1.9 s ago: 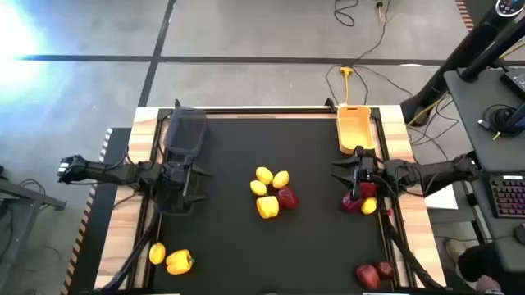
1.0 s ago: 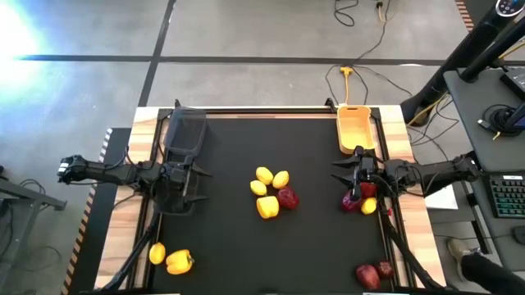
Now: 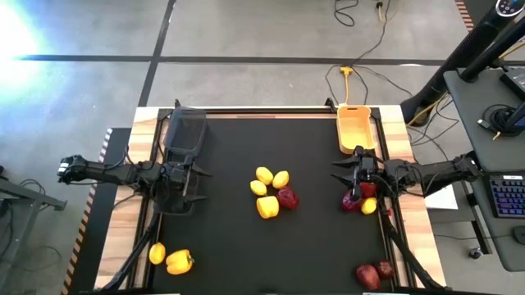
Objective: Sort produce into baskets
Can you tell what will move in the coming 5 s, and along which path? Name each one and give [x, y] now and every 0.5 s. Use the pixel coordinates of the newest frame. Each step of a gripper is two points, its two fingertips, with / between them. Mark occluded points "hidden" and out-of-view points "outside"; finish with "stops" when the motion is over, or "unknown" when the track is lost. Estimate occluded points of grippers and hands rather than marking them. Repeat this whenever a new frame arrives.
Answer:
right gripper: [332, 163]/[331, 175] [332, 168]/[332, 176] [330, 182]/[332, 189] [328, 180]/[329, 188] [327, 173]/[326, 182] [326, 179]/[321, 190] [337, 184]/[332, 203] [348, 189]/[343, 213] [352, 190]/[348, 210] [342, 183]/[338, 202] [340, 166]/[335, 184]

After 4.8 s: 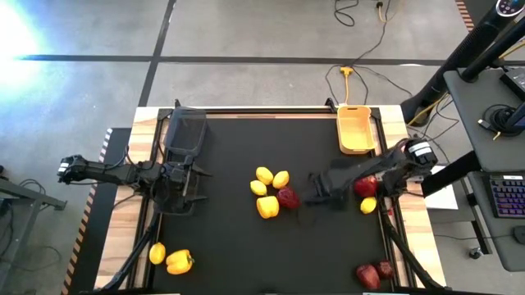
red-yellow pomegranate: [366, 186] [366, 186] [366, 186] [366, 186] [366, 186] [366, 186] [366, 186] [365, 189] [365, 195] [364, 198] [363, 199]
yellow lemon: [368, 206] [363, 205] [358, 204] [358, 204] [358, 204] [358, 204] [358, 204] [358, 207] [357, 211] [355, 215] [354, 217]
right gripper: [336, 179]/[332, 197] [346, 147]/[339, 163] [357, 115]/[346, 129] [359, 118]/[346, 133] [359, 125]/[345, 139] [365, 145]/[346, 159] [371, 166]/[348, 180] [373, 177]/[349, 190] [375, 186]/[349, 200] [374, 190]/[350, 202] [373, 193]/[352, 201]

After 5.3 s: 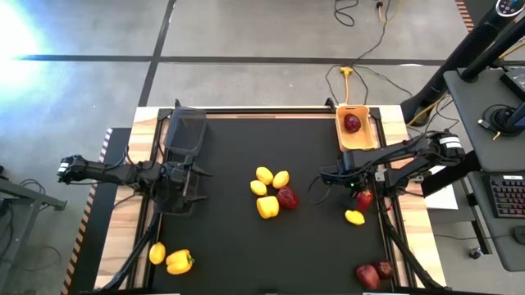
red-yellow pomegranate: [363, 198] [362, 201] hidden hidden [355, 128] [353, 134] [351, 139] stops
yellow lemon: [354, 217] [353, 221] [352, 224] [351, 228] stops
yellow bell pepper: [267, 207] [267, 207] [267, 207] [267, 207] [267, 207] [267, 207] [267, 207] [267, 207] [264, 208] [258, 209] [256, 208]
right gripper: [373, 193]/[353, 201] [371, 196]/[352, 202] [366, 168]/[348, 175] [361, 135]/[343, 144] [364, 125]/[346, 134] [363, 127]/[343, 135] [355, 132]/[333, 144] [316, 166]/[305, 187] [299, 183]/[290, 206] [293, 190]/[283, 213] [313, 165]/[304, 184]

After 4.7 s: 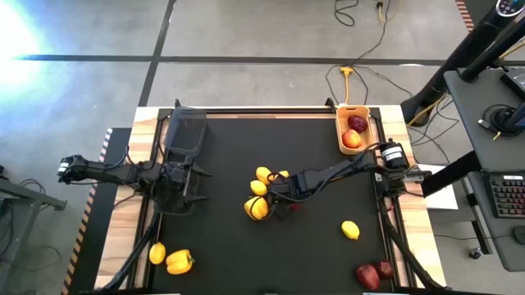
dark red apple: [290, 200] hidden hidden [350, 120] [348, 123] [349, 125] [346, 122] stops
right gripper: [293, 191]/[285, 211] [323, 153]/[313, 170] [353, 115]/[341, 129] [356, 112]/[343, 126] [358, 109]/[340, 122] [354, 111]/[337, 124] [352, 116]/[336, 129] [349, 116]/[331, 129] [357, 170]/[340, 183] [366, 225]/[348, 237] [373, 268]/[354, 280]

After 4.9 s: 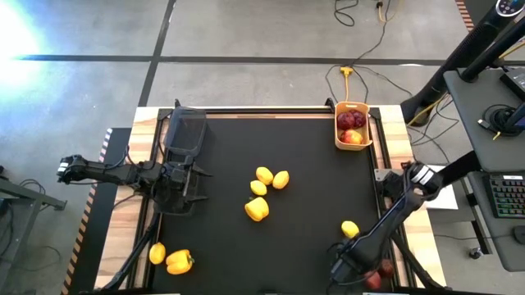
dark red apple: [369, 277] [365, 277] [360, 278] [358, 278] hidden hidden hidden hidden [354, 129] stops
right gripper: [373, 268]/[354, 279] [370, 269]/[352, 280] [368, 270]/[349, 281] [361, 241]/[345, 253] [347, 166]/[338, 182] [349, 127]/[343, 145] [354, 121]/[347, 138] [353, 120]/[345, 138] [346, 117]/[339, 135] [339, 151]/[333, 170] [342, 208]/[332, 226]

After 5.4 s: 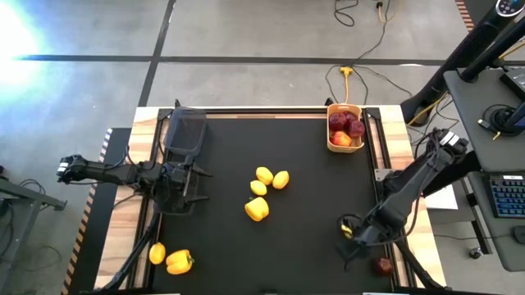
right gripper: [367, 252]/[346, 259] [379, 261]/[358, 274] [382, 259]/[364, 274] [384, 258]/[371, 274] [382, 250]/[371, 268] [358, 216]/[350, 233] [334, 182]/[329, 199] [338, 163]/[333, 181] [342, 144]/[337, 162] [346, 125]/[340, 143] [345, 124]/[336, 148]

